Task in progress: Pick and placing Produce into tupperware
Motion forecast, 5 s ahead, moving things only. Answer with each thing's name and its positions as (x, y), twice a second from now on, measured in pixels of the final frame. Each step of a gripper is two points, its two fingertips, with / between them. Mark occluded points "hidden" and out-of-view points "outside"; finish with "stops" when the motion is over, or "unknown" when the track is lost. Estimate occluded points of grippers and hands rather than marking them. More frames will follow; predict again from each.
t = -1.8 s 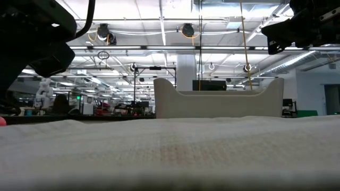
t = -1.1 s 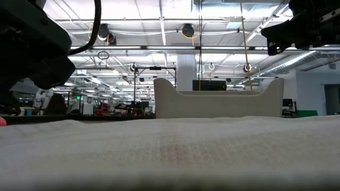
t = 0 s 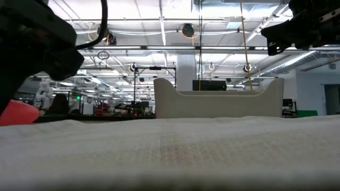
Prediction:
red and green toy fruit: (8, 116) (50, 103) (108, 65) (140, 46) (161, 38) (174, 36) (181, 26) (184, 16) (184, 13) (183, 17) (182, 8)
robot's left gripper: outside (48, 113)/(56, 112) (111, 70)/(118, 67) (142, 57)/(147, 56) (167, 39)/(172, 36) (180, 44)/(183, 41) (187, 35)/(188, 31) (190, 19)/(191, 13) (191, 17)/(190, 11) (189, 24)/(191, 17) (189, 16)/(190, 8)
robot's right gripper: (262, 32)/(262, 32) (262, 32)/(262, 32) (261, 29)/(261, 29) (253, 14)/(253, 14) (249, 18)/(249, 18) (248, 30)/(248, 30) (251, 32)/(251, 32) (259, 22)/(259, 22) (259, 24)/(259, 24) stops

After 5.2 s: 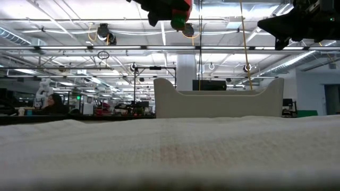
red and green toy fruit: (182, 9) (190, 38) (198, 67) (197, 73) (199, 80) (200, 87) (199, 90) (197, 94) (196, 99) hidden hidden
robot's left gripper: (188, 17)/(189, 9) (196, 36)/(198, 30) (202, 72)/(202, 68) (202, 80)/(202, 77) (201, 91)/(200, 90) (203, 93)/(203, 92) (200, 101)/(201, 102) (199, 106)/(200, 106) (197, 112)/(198, 113) stops

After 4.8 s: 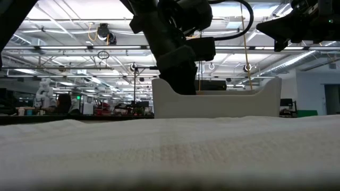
robot's left gripper: (197, 113)/(197, 113) (198, 111)/(198, 111) (195, 74)/(194, 73) (176, 15)/(176, 15) (151, 8)/(151, 8) (127, 15)/(127, 15) (97, 29)/(97, 29) (78, 21)/(78, 21) (83, 28)/(83, 28) (82, 37)/(82, 37) (78, 46)/(78, 46)
robot's right gripper: (257, 28)/(257, 28) (257, 28)/(257, 28) (257, 30)/(257, 30) (259, 27)/(259, 27) (259, 28)/(259, 28) (260, 30)/(260, 30) (262, 30)/(262, 30) (265, 26)/(265, 26) (260, 32)/(260, 32) (259, 33)/(259, 33) (260, 36)/(260, 36)

